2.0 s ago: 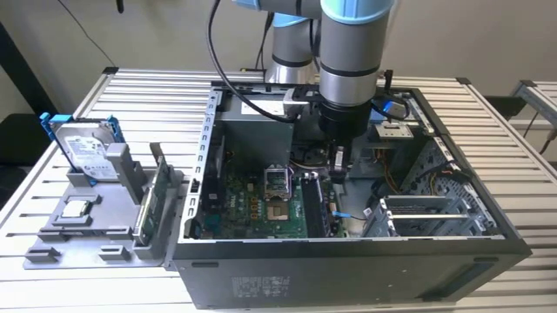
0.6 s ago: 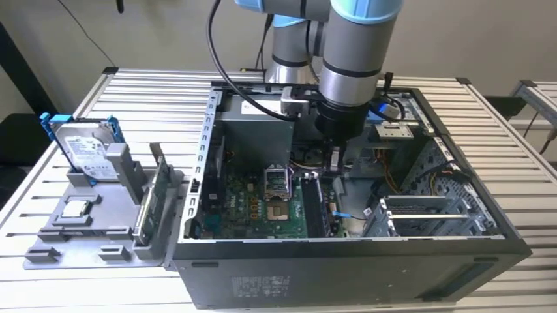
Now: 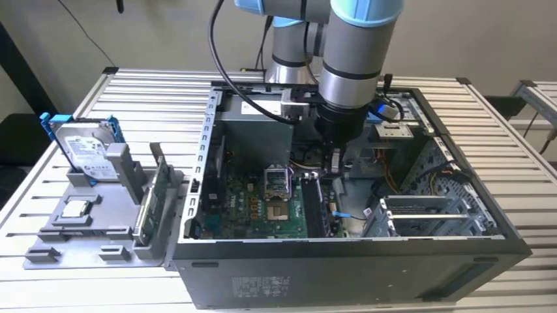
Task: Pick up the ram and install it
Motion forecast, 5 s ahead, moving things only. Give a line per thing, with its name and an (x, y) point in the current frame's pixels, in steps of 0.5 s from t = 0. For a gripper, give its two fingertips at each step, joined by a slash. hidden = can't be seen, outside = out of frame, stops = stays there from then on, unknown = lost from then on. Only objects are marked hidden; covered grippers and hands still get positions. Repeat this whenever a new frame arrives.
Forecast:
gripper: (325, 183)/(325, 183) (326, 184)/(326, 184) (326, 186)/(326, 186) (326, 190)/(326, 190) (327, 195)/(327, 195) (326, 197)/(326, 197) (326, 197)/(326, 197) (327, 200)/(327, 200) (327, 200)/(327, 200) (326, 203)/(326, 203) (325, 205)/(325, 206)

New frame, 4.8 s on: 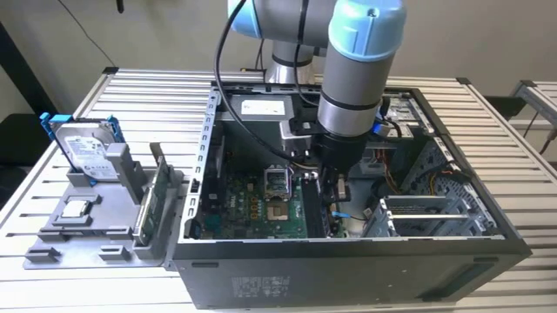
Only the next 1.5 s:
gripper: (325, 204)/(325, 205) (325, 205)/(325, 205) (327, 198)/(327, 198) (330, 190)/(330, 191)

